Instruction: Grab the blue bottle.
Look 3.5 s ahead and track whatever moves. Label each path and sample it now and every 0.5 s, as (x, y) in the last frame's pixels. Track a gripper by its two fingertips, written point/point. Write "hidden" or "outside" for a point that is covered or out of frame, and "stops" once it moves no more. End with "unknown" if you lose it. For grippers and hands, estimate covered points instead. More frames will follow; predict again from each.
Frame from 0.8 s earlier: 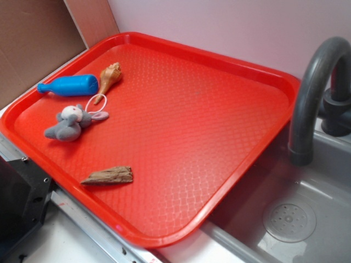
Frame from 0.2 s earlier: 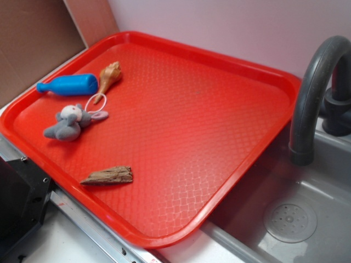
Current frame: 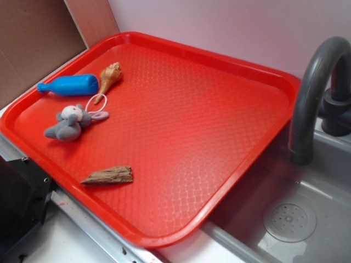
blue plastic bottle: (70, 86) (70, 86) (70, 86) (70, 86) (64, 80) (56, 73) (49, 66) (16, 15)
robot's right gripper: outside (25, 20)/(16, 42) (56, 31)/(48, 57) (76, 58)/(67, 82) (82, 80)/(72, 103) (87, 90)/(77, 109) (58, 62)/(61, 83) (25, 0)/(45, 4)

